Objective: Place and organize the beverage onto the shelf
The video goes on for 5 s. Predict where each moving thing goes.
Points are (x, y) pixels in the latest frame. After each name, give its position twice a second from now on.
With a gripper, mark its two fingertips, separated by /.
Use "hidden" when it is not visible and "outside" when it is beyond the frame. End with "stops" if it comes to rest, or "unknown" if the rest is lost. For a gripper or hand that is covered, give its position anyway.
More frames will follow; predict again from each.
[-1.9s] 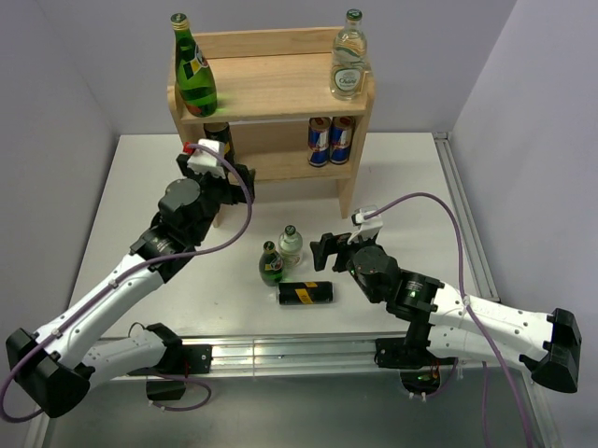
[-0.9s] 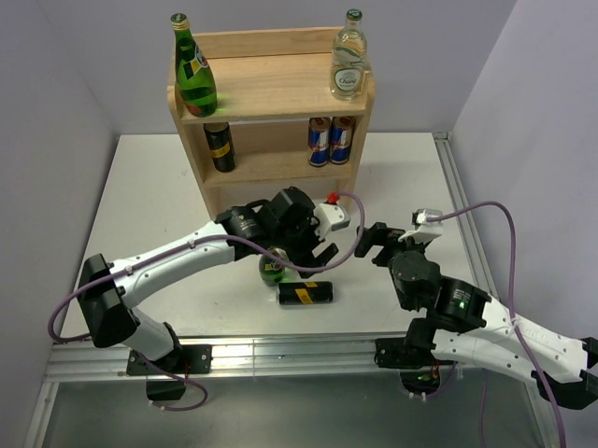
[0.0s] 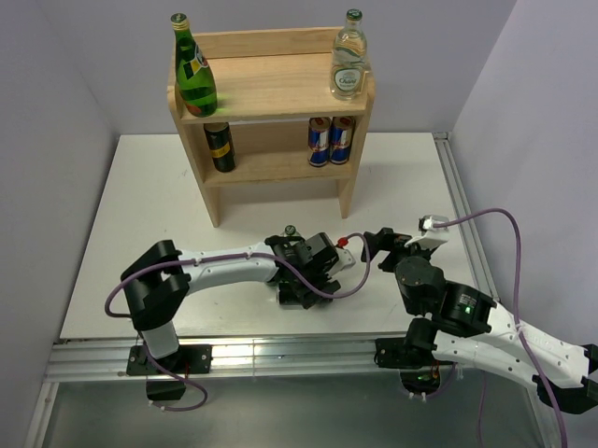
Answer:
black can with yellow band: (305, 293) (306, 294) (309, 291) hidden (265, 197) (244, 175) (243, 166) (246, 153) (246, 147) stops
robot's left gripper: (300, 279)/(313, 303) (303, 286)/(313, 305) (307, 283)/(318, 302) (296, 236)/(313, 253) (250, 188)/(277, 195) (228, 167)/(254, 167) (233, 161)/(258, 160) (235, 145)/(259, 144) (236, 140)/(260, 138) (235, 136)/(258, 133) (236, 136)/(259, 133)
robot's right gripper: (365, 233)/(399, 238) (366, 235)/(400, 240) (365, 235)/(398, 240) (357, 235)/(390, 239) (351, 235)/(385, 238) (350, 235)/(384, 238) (349, 234)/(382, 238) (347, 234)/(380, 237) (343, 233)/(376, 236) stops

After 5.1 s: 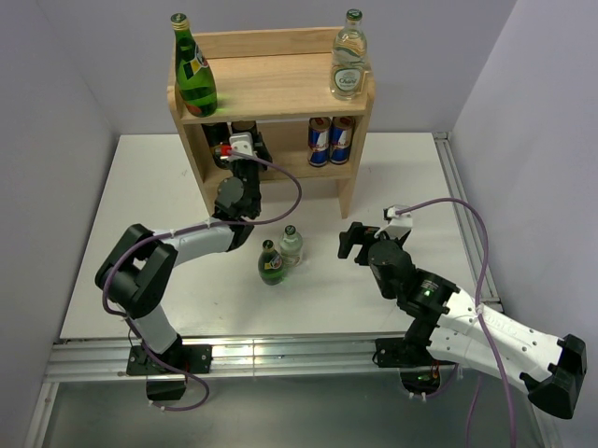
green glass bottle: (271, 265) (271, 265) (271, 265) (271, 265) (271, 265) (271, 265) (271, 265) (271, 265) (268, 263) (263, 260) (259, 256)
robot's left gripper: (236, 136)/(260, 133) (238, 142)/(268, 140) (239, 162)/(272, 161) (226, 174)/(261, 172) (222, 201)/(258, 200) (235, 233)/(267, 238) (251, 260)/(282, 266) (257, 261)/(288, 267) (260, 256)/(286, 260) (259, 250)/(283, 253) (253, 250)/(278, 252)

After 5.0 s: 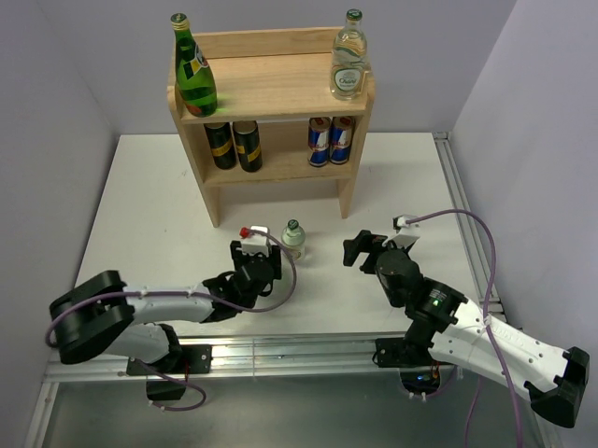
green glass bottle: (259, 257) (251, 198) (241, 134) (239, 115) (236, 95) (234, 73) (234, 66) stops
robot's left gripper: (253, 250)/(278, 252) (257, 208)/(285, 211) (234, 119)/(269, 120) (234, 100)/(270, 103) (226, 84)/(263, 87) (216, 71)/(251, 71) (218, 63)/(252, 61) (219, 62)/(252, 59) (221, 66)/(258, 65) (222, 79)/(260, 79) (217, 98)/(257, 98)

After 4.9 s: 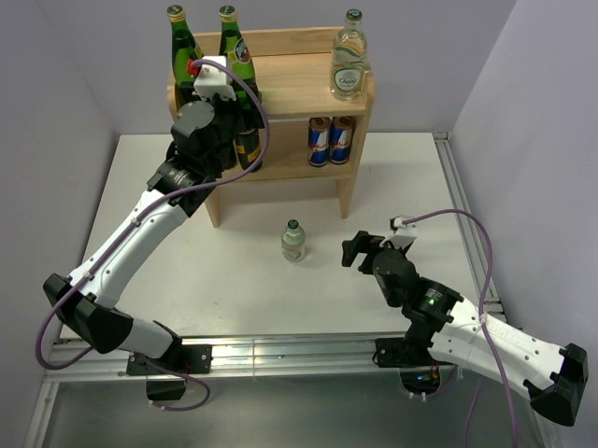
clear glass bottle: (293, 241) (293, 241) (293, 241) (293, 241) (293, 241) (293, 241) (293, 241) (293, 241) (294, 240) (297, 239) (303, 197)
robot's left gripper: (219, 92)/(258, 93) (218, 116)/(259, 117) (248, 213)/(283, 222) (268, 245)/(298, 253) (268, 237)/(298, 244) (248, 230)/(279, 234) (237, 233)/(268, 236) (236, 232)/(267, 234) stops
robot's right gripper: (345, 242)/(375, 245) (345, 242)/(375, 245) (345, 242)/(375, 246) (346, 244)/(377, 248) (324, 252)/(353, 251) (294, 259)/(322, 254) (283, 254)/(312, 249) (280, 247)/(309, 242) (278, 242)/(306, 238) (277, 236)/(301, 233) (283, 216)/(310, 211)

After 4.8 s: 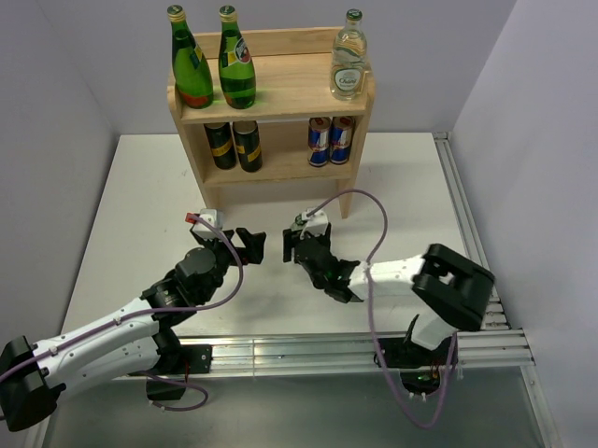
clear glass bottle: (300, 236) (307, 157) (305, 92) (304, 74) (309, 71) (308, 65) (305, 61) (303, 60) (300, 62) stops
robot's right gripper: (285, 238)/(310, 234) (282, 169)/(314, 163) (276, 91)/(315, 85) (292, 79)/(327, 74) (290, 73)/(324, 70) (289, 68)/(322, 66) (284, 63)/(317, 62) (284, 64)/(316, 63) (281, 67)/(314, 65) (270, 91)/(310, 86) (272, 97)/(312, 91)

